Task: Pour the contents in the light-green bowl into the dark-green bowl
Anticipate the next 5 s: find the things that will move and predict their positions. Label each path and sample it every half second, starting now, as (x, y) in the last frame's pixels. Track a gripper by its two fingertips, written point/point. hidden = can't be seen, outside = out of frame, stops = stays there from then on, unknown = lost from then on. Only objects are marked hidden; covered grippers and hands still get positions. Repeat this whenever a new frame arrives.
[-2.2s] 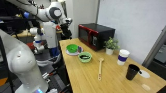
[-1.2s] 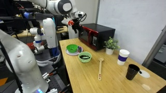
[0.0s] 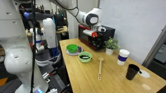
gripper: (97, 48)/(91, 45) (97, 48)/(91, 45) (97, 50)/(91, 47) (97, 56)/(90, 53) (95, 61)/(89, 58) (94, 61)/(88, 58) (94, 61)/(88, 59) (92, 61)/(90, 60) (91, 60)/(91, 60) (90, 59)/(89, 59) (88, 58)/(87, 58)

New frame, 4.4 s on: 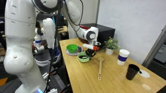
light-green bowl: (84, 57) (83, 55) (83, 53) (82, 51) (82, 48) (82, 48) (82, 48) (82, 48) (81, 47) (80, 47) (78, 46)
small dark beans: (84, 57) (83, 55) (83, 53) (82, 50) (82, 48) (82, 47) (82, 47) (82, 47) hidden hidden hidden
gripper: (90, 60)/(89, 59) (88, 59)/(87, 58) (88, 55)/(87, 55) (87, 53)/(87, 52) (87, 50)/(86, 50) (87, 50)/(86, 49) (87, 50)/(86, 49) (87, 50)/(86, 49) (87, 50)/(86, 49) (86, 49)/(85, 49) (81, 47)/(81, 47)

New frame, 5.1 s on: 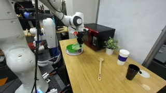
light-green bowl: (78, 46) (77, 45) (75, 44) (75, 43) (75, 43) (75, 43) (75, 43) (74, 44) (73, 44) (72, 44) (72, 44)
gripper: (81, 47)/(81, 47) (79, 46)/(78, 46) (76, 44)/(76, 44) (75, 43)/(75, 43) (75, 42)/(75, 42) (74, 42)/(74, 42) (73, 41)/(73, 42) (73, 41)/(73, 41) (73, 40)/(73, 41) (70, 40)/(71, 41) (71, 40)/(71, 40)

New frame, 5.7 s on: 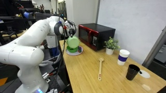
gripper: (72, 37)/(72, 38) (72, 37)/(72, 38) (71, 37)/(72, 38) (71, 37)/(71, 38) (72, 36)/(72, 37) (72, 36)/(73, 37) (73, 36)/(73, 36) (72, 35)/(73, 36) (73, 35)/(73, 35) (77, 36)/(77, 37) (79, 36)/(79, 37)

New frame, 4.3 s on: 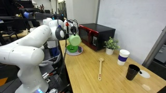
light-green bowl: (75, 40) (75, 40) (75, 39) (76, 39) (76, 40) (77, 40) (76, 40) (74, 41) (73, 41) (72, 39) (72, 36)
gripper: (75, 36)/(75, 36) (79, 36)/(79, 37) (79, 36)/(79, 37) (78, 36)/(78, 37) (79, 37)/(79, 37) (81, 38)/(81, 38) (81, 38)/(80, 39) (78, 39)/(78, 39) (77, 39)/(77, 40) (77, 39)/(76, 39) (76, 36)/(76, 36)

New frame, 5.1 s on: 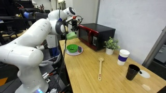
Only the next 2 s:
light-green bowl: (71, 36) (71, 32) (71, 29) (71, 28) (72, 28)
gripper: (76, 34)/(75, 35) (75, 30)/(75, 31) (75, 28)/(75, 28) (76, 26)/(75, 26) (77, 26)/(77, 26)

